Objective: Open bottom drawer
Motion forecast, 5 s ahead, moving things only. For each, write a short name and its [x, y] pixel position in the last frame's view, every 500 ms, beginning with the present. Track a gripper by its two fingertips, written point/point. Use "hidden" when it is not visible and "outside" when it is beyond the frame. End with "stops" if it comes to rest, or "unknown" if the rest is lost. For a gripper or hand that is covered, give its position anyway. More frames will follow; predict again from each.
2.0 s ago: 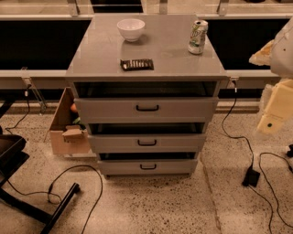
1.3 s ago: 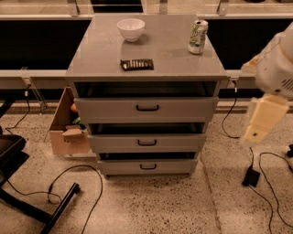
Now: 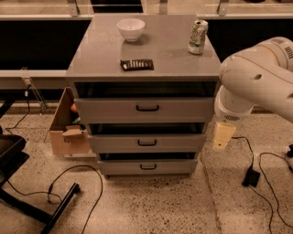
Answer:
robot gripper with yellow fingers: [218, 149]/[222, 101] [207, 163]/[210, 122] [193, 178]/[197, 144] [184, 187]/[187, 156] [180, 190]/[182, 160] [180, 192]/[182, 163] [178, 196]/[181, 168] [175, 197]/[178, 170] [172, 197]/[176, 173] [172, 194]/[175, 171] [171, 189]/[174, 166]

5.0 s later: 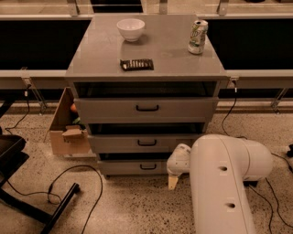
gray drawer with black handle: [148, 165] [148, 165] [148, 165] [148, 165] [148, 165] [148, 165] [148, 166] [148, 169] stops
robot gripper with yellow fingers: [171, 189]/[174, 166] [171, 190]/[174, 167] [170, 189]/[173, 167] [169, 187]/[173, 166] [168, 186]/[172, 165] [168, 183]/[172, 166] [169, 179]/[172, 168] [172, 176]/[174, 171] [172, 177]/[174, 172] [172, 180]/[174, 172] [171, 186]/[174, 169]

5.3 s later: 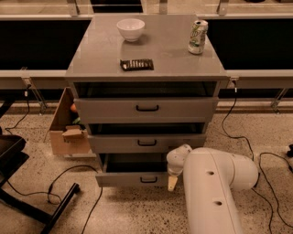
gray drawer with black handle: [148, 171] [148, 172] [148, 174] [149, 177] [149, 179] stops
robot gripper with yellow fingers: [170, 191]/[174, 168] [170, 195]/[175, 175] [171, 197]/[175, 181] [173, 197]/[176, 185] [175, 197]/[177, 190] [175, 198]/[178, 191] [175, 199]/[178, 192] stops

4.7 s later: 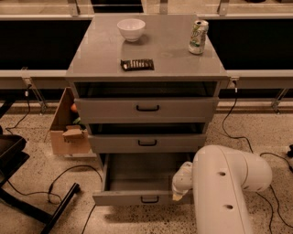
robot gripper with yellow fingers: [176, 200]/[178, 193] [176, 205]/[179, 189] [176, 213]/[179, 190] [177, 215]/[179, 194] [178, 213]/[180, 198] [179, 211]/[181, 202] stops

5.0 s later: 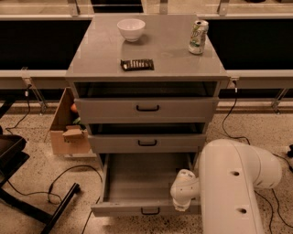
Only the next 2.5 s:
robot gripper with yellow fingers: [181, 211]/[182, 204] [180, 219]/[182, 201] [179, 226]/[182, 199] [184, 226]/[187, 197] [198, 213]/[202, 178] [208, 201]/[212, 162]

